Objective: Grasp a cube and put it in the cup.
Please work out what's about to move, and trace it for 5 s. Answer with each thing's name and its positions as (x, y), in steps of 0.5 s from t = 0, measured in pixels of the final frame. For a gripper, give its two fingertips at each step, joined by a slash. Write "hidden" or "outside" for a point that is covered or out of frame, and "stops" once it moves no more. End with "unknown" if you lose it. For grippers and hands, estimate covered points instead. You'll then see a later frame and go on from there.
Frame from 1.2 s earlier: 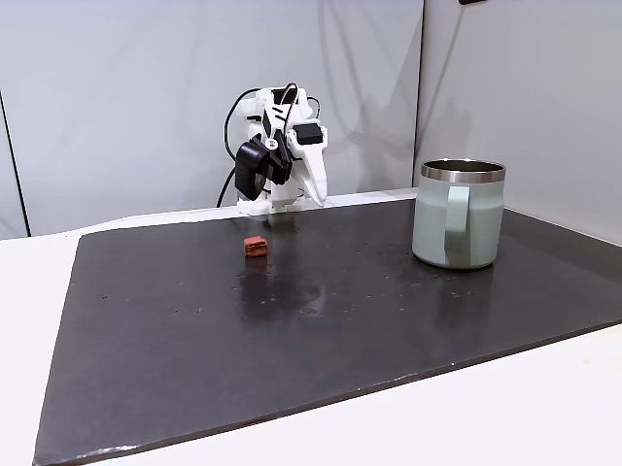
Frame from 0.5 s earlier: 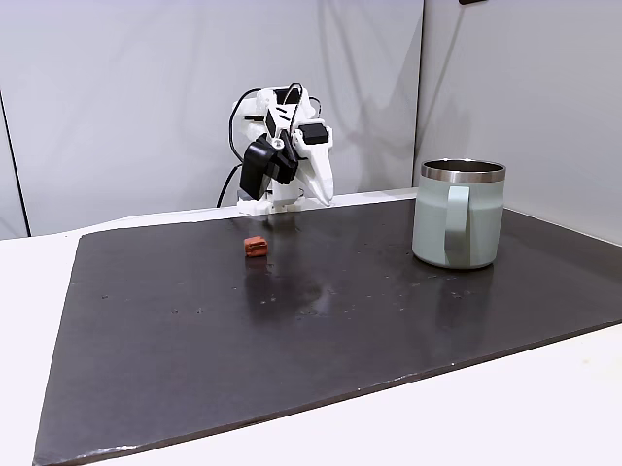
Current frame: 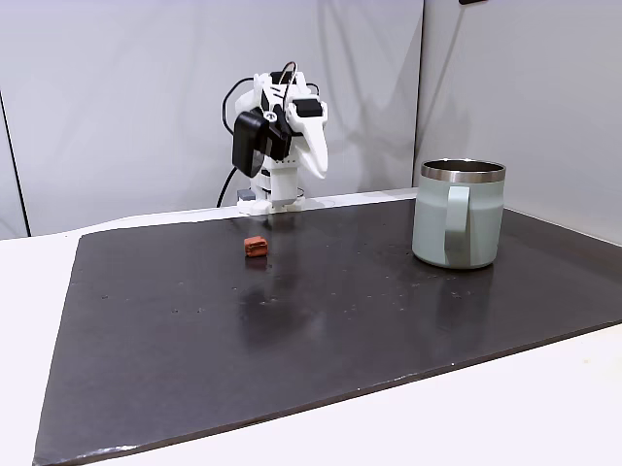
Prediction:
white robot gripper: (324, 178)/(320, 176) (298, 140)/(295, 138) (267, 143)/(267, 141) (254, 172)/(256, 169) (250, 194)/(252, 190) (252, 209)/(254, 204) (257, 225)/(257, 219) (263, 246)/(260, 239) (260, 248)/(257, 240) (257, 250)/(254, 241) (254, 248)/(252, 238)

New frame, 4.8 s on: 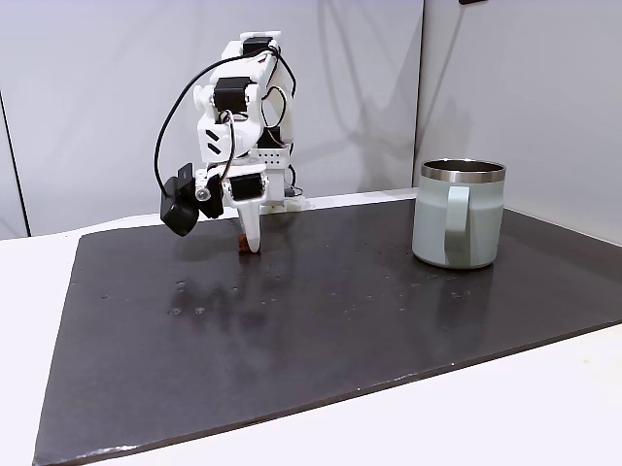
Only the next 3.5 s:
small red-orange cube: (249, 243) (247, 233) (260, 169) (289, 136) (365, 123) (443, 134) (462, 137) hidden
white robot gripper: (255, 251)/(253, 242) (253, 243)/(251, 233) (266, 177)/(264, 170) (295, 142)/(291, 137) (376, 126)/(363, 122) (458, 136)/(434, 133) (477, 138)/(453, 137) (500, 122)/(456, 140)

